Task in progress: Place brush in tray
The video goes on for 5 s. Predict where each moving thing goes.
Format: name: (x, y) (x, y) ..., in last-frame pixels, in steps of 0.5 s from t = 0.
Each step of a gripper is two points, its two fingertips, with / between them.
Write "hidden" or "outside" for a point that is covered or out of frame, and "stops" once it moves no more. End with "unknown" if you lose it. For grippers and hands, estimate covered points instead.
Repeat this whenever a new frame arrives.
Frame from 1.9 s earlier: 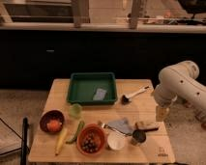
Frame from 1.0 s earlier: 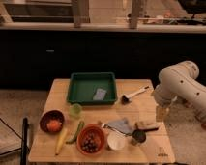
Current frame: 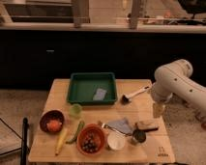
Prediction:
robot's right gripper: (157, 118)/(151, 95) (155, 115)/(149, 94) (154, 113)/(147, 92) (153, 111)/(147, 91) (153, 109)/(147, 89) (153, 107)/(147, 88) (152, 106)/(146, 87) (152, 105)/(146, 86) (151, 104)/(146, 86) (150, 104)/(145, 86) (149, 104)/(144, 87)

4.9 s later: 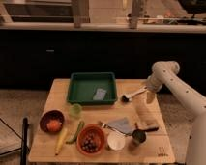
white dish brush with black bristles: (134, 95) (134, 95) (134, 95) (134, 95) (134, 95) (134, 95) (134, 95) (134, 95) (139, 96) (142, 100) (140, 99)
robot's right gripper: (149, 104)/(144, 87) (149, 105)/(143, 88) (148, 106)/(143, 90) (146, 106)/(141, 89) (144, 105)/(139, 88) (142, 106)/(137, 89) (142, 108)/(136, 92) (141, 109)/(135, 93) (145, 109)/(140, 94) (142, 104)/(141, 99) (143, 101)/(143, 100)

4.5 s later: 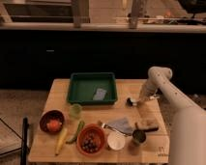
white dish brush with black bristles: (142, 100) (140, 99) (137, 97) (135, 95) (132, 94) (130, 92) (127, 90) (125, 89) (122, 89) (119, 90) (116, 91)
robot's right gripper: (142, 104)/(141, 99) (143, 101)/(143, 100) (145, 97)/(144, 96) (145, 94)/(145, 92) (139, 93)/(139, 91) (135, 91)/(134, 90) (129, 91)/(129, 89) (123, 90)/(123, 89) (118, 91)/(117, 89) (116, 91)/(115, 90) (114, 92)/(113, 91)

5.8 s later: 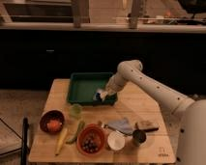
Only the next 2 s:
white dish brush with black bristles: (111, 92) (107, 91) (100, 89) (95, 87) (92, 86)
robot's right gripper: (109, 94)/(108, 93) (107, 93)/(106, 92) (99, 89)/(98, 89) (94, 87)/(93, 86) (92, 88)/(90, 86)

